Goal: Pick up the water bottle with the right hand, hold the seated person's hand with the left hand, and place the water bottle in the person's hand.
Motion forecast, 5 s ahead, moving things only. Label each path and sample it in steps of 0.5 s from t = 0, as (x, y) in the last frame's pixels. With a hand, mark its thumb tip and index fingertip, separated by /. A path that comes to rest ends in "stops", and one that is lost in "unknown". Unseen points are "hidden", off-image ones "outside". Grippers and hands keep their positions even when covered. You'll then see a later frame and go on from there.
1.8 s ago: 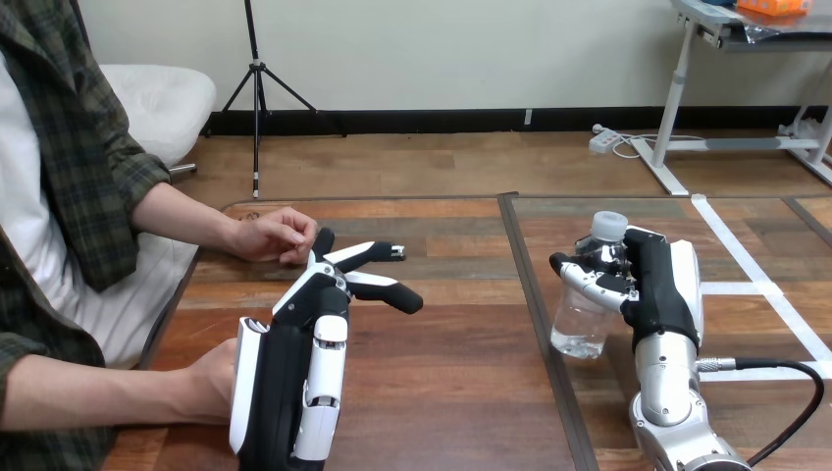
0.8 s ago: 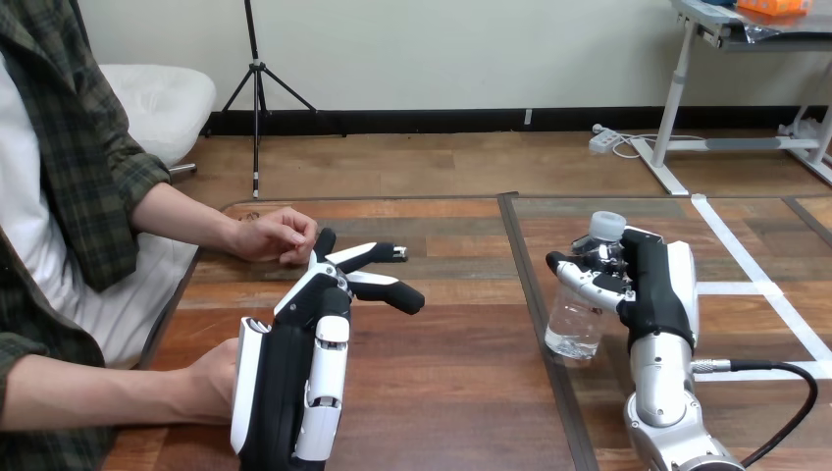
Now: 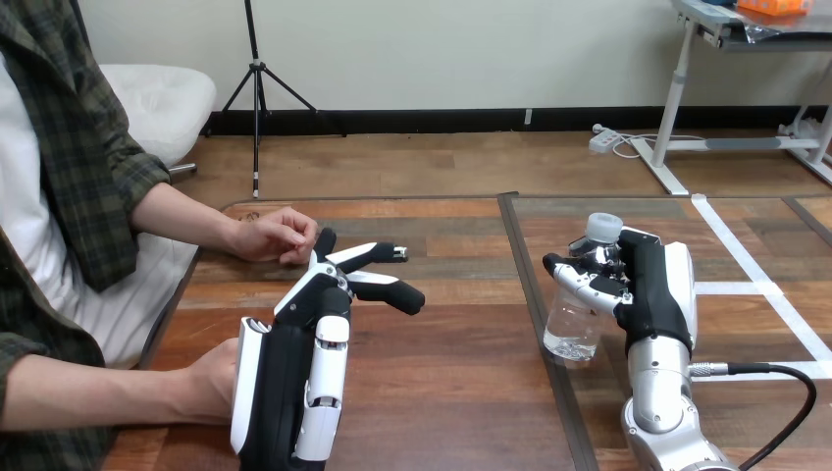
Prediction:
clear water bottle with white cap: (584, 293) (582, 281) (575, 262) (568, 242) (563, 227) (560, 229) (551, 226) (541, 234) (533, 242) (525, 241) (516, 238)
left robot hand: (335, 294)/(420, 304) (335, 294)/(420, 304) (338, 294)/(422, 306) (340, 293)/(424, 307) (342, 292)/(425, 308) (348, 291)/(426, 304) (367, 303)/(413, 286) (385, 357)/(370, 278) (317, 402)/(297, 289) (279, 424)/(263, 299) (255, 441)/(240, 309)
right robot hand: (547, 260)/(573, 246) (545, 252)/(571, 239) (533, 231)/(562, 218) (521, 209)/(554, 196) (510, 192)/(547, 179) (506, 195)/(542, 180) (496, 194)/(534, 177) (485, 202)/(522, 183) (472, 211)/(510, 191) (462, 210)/(501, 189) (452, 208)/(493, 184)

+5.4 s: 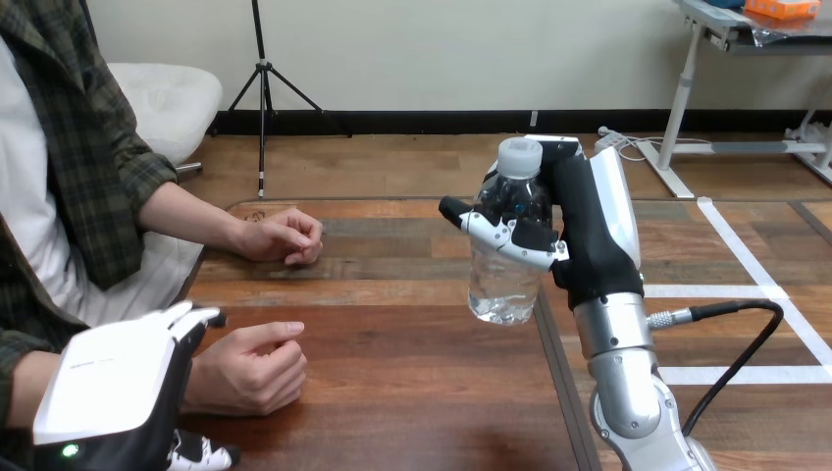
clear water bottle with white cap: (510, 235) (503, 246) (495, 258) (481, 261) (478, 259) (481, 265) (482, 270) stops
left robot hand: (235, 455)/(222, 317) (235, 466)/(223, 336) (242, 469)/(231, 346) (244, 465)/(234, 346) (247, 463)/(237, 346) (247, 459)/(235, 345) (235, 450)/(220, 333) (222, 440)/(205, 321) (209, 438)/(190, 323) (200, 432)/(183, 327) (201, 414)/(188, 322)
right robot hand: (445, 206)/(487, 181) (437, 217)/(479, 190) (429, 229)/(468, 200) (413, 238)/(454, 206) (410, 234)/(450, 203) (412, 241)/(454, 208) (414, 244)/(455, 211) stops

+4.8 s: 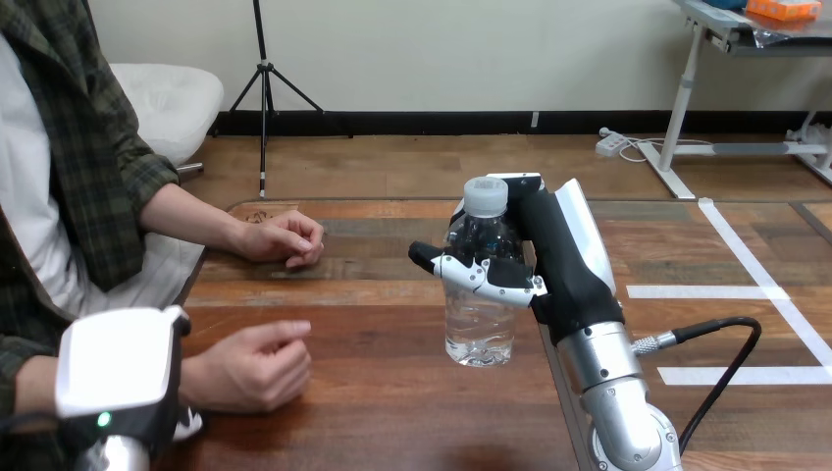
left robot hand: (200, 420)/(186, 324) (202, 405)/(191, 319) (203, 407)/(195, 325) (204, 407)/(200, 324) (205, 402)/(203, 321) (206, 396)/(201, 319) (208, 392)/(199, 318) stops
human hand (nearer the camera) on the left: (308, 327)/(299, 344) (306, 303)/(298, 320) (310, 304)/(302, 321) (315, 311)/(306, 328) (318, 308)/(309, 325) (317, 303)/(309, 320) stops

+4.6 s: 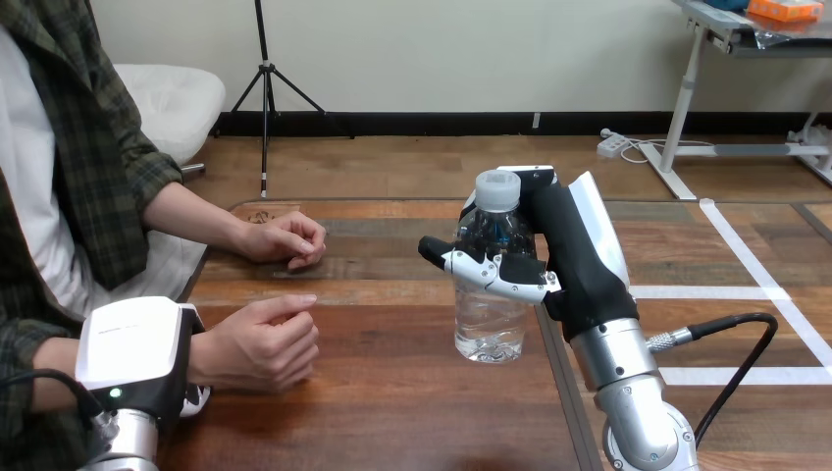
left robot hand: (209, 390)/(194, 316) (209, 390)/(194, 317) (209, 390)/(195, 317) (211, 389)/(195, 317) (213, 387)/(197, 316) (237, 380)/(215, 309) (267, 372)/(237, 299) (297, 365)/(259, 289) (305, 366)/(266, 289) (307, 369)/(269, 291) (310, 372)/(274, 292)
human hand (nearer the camera) on the left: (315, 299)/(307, 315) (315, 299)/(307, 315) (315, 299)/(307, 316) (313, 298)/(306, 315) (313, 296)/(306, 313) (324, 288)/(316, 305) (337, 278)/(330, 297) (351, 269)/(343, 288) (357, 269)/(348, 288) (361, 272)/(351, 291) (366, 274)/(358, 291)

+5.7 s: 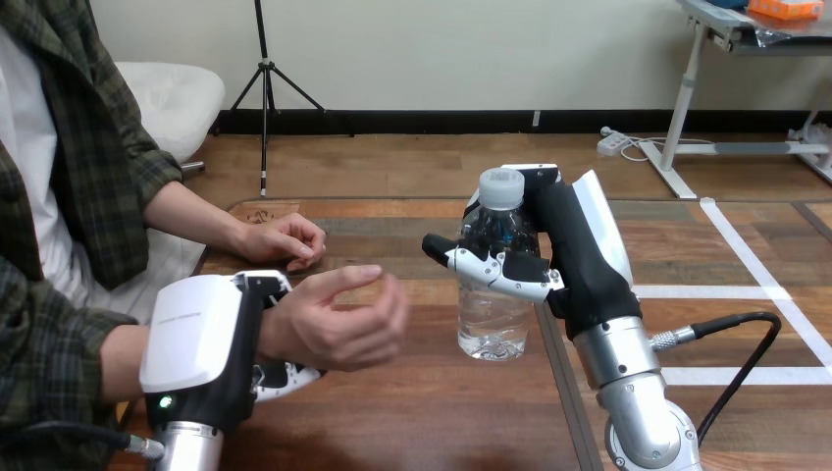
clear water bottle with white cap: (495, 268) (494, 260) (486, 237) (477, 229) (468, 227) (457, 233) (454, 239) (458, 248) stops
left robot hand: (322, 371)/(287, 286) (347, 372)/(309, 280) (372, 373)/(329, 276) (393, 380)/(346, 279) (407, 385)/(355, 284) (410, 393)/(358, 289) (410, 396)/(358, 291) (408, 406)/(368, 299) (420, 419)/(385, 304) (422, 412)/(383, 299) (422, 408)/(382, 294)
right robot hand: (426, 242)/(468, 207) (424, 234)/(465, 199) (415, 213)/(459, 174) (404, 207)/(447, 168) (394, 205)/(437, 166) (383, 213)/(425, 173) (378, 222)/(420, 180) (380, 232)/(422, 187) stops
human hand (nearer the camera) on the left: (380, 271)/(391, 278) (398, 263)/(438, 299) (412, 250)/(474, 308) (427, 245)/(499, 301) (433, 245)/(511, 299) (434, 252)/(515, 303) (428, 261)/(510, 308) (434, 277)/(512, 323) (439, 286)/(520, 341) (426, 277)/(517, 316) (423, 273)/(513, 300)

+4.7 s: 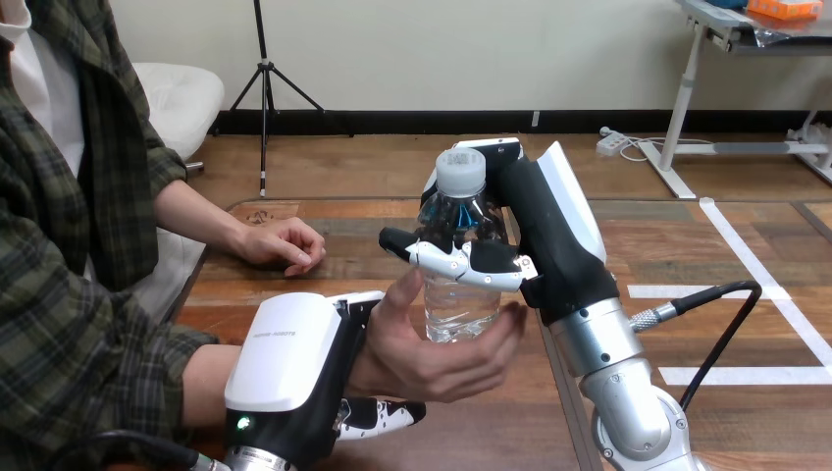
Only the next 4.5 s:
left robot hand: (422, 410)/(382, 297) (422, 406)/(382, 293) (424, 403)/(386, 289) (427, 402)/(390, 289) (431, 398)/(392, 288) (434, 394)/(397, 283) stops
human hand (nearer the camera) on the left: (421, 273)/(516, 306) (424, 273)/(511, 295) (430, 276)/(507, 293) (440, 279)/(510, 293) (452, 285)/(510, 293) (467, 298)/(504, 295) (467, 304)/(503, 298) (467, 309)/(502, 301) stops

